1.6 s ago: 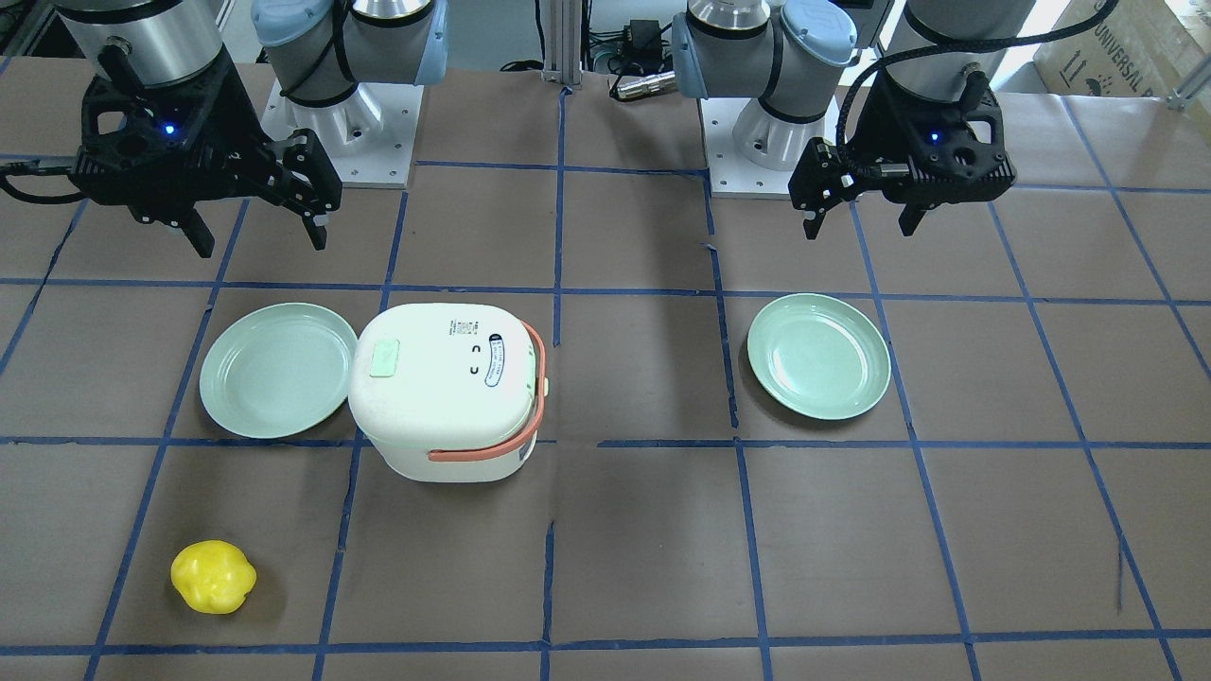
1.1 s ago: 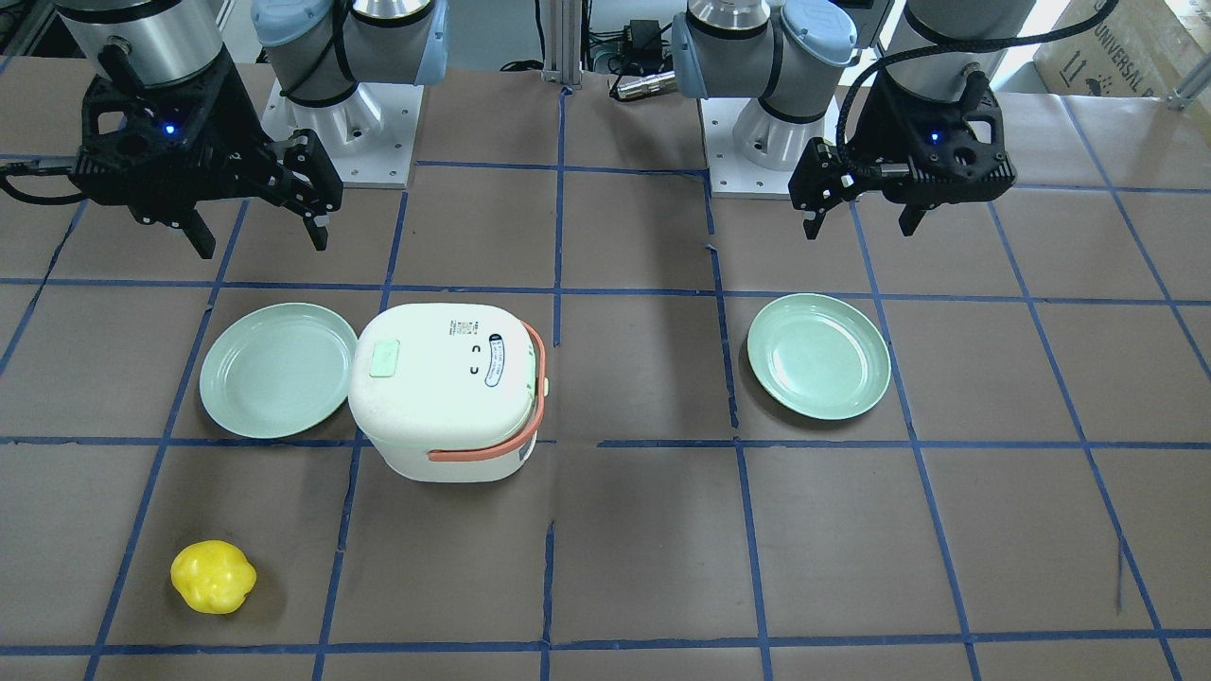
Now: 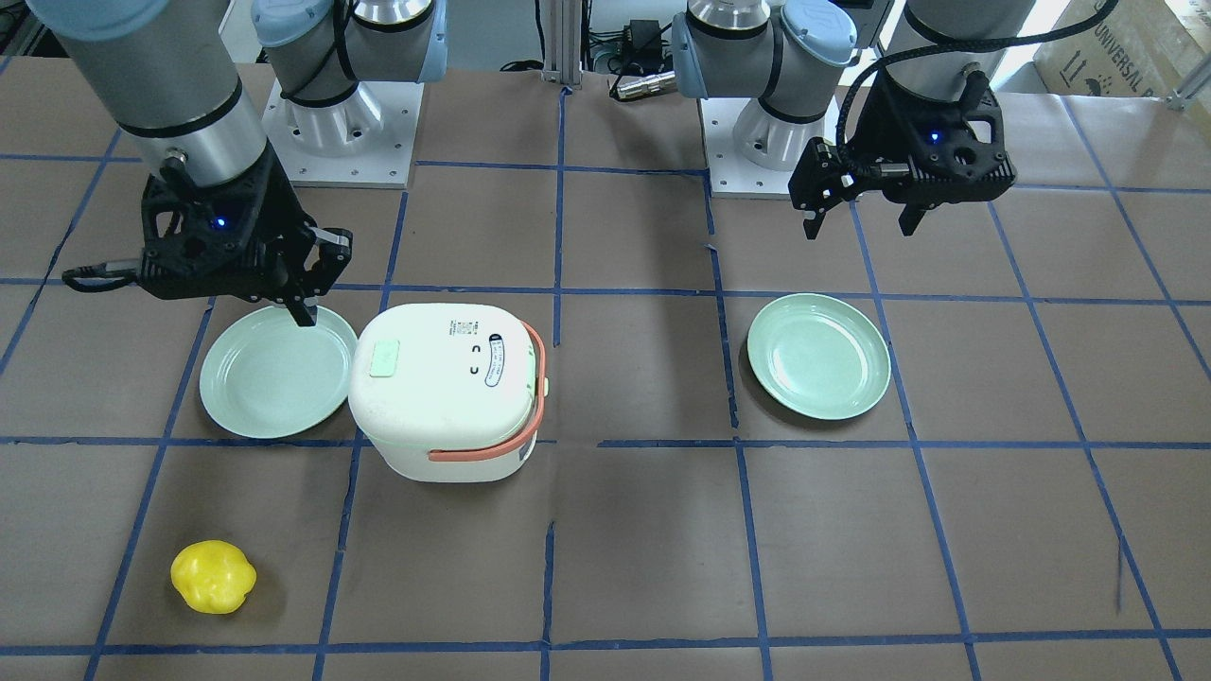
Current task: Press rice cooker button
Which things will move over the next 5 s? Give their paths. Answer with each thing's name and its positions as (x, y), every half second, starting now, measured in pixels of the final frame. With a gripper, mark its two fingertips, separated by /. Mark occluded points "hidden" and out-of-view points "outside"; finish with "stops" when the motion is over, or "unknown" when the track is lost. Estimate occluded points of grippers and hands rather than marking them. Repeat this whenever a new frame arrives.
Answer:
robot's right gripper: (307, 318)/(307, 318) (343, 360)/(343, 360) (358, 365)/(358, 365) (372, 360)/(372, 360) (377, 360)/(377, 360) (380, 364)/(380, 364) (381, 367)/(381, 367) (381, 371)/(381, 371) (379, 372)/(379, 372) (376, 365)/(375, 365) (367, 341)/(366, 341)

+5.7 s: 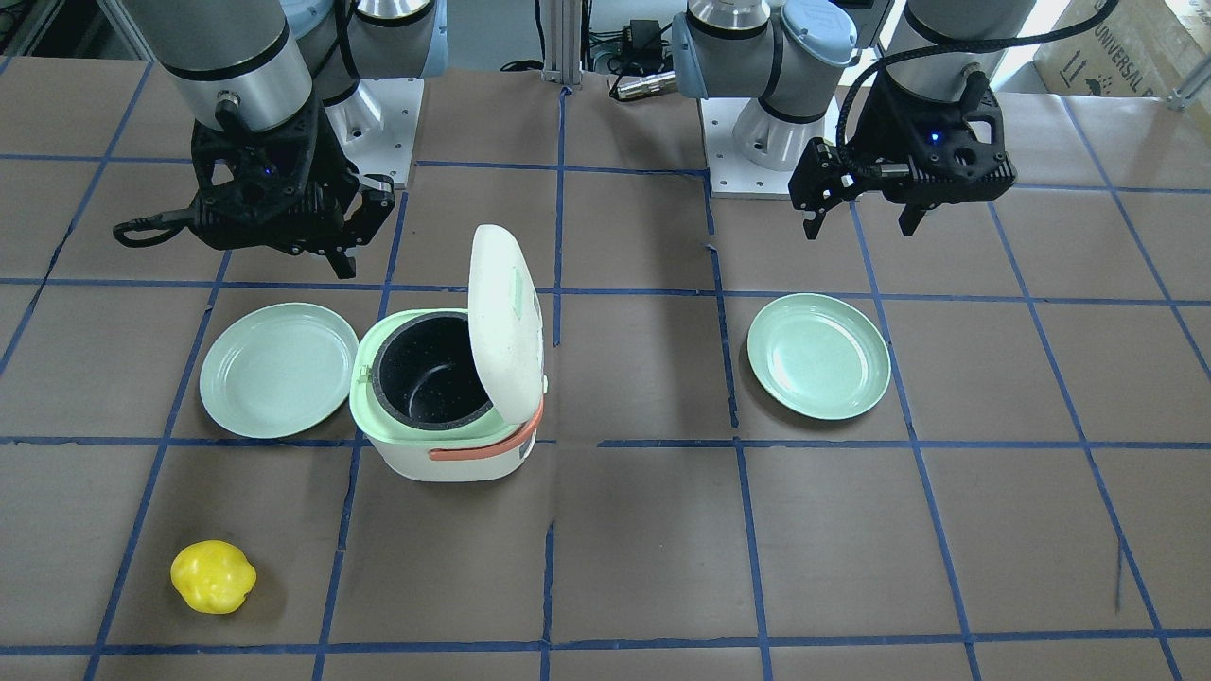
robot's right gripper: (347, 273)/(346, 273) (321, 271)/(318, 271) (314, 251)/(261, 255) (326, 219)/(220, 226) (330, 226)/(226, 230) (326, 258)/(224, 261) (320, 272)/(215, 274) (333, 275)/(235, 278) stops

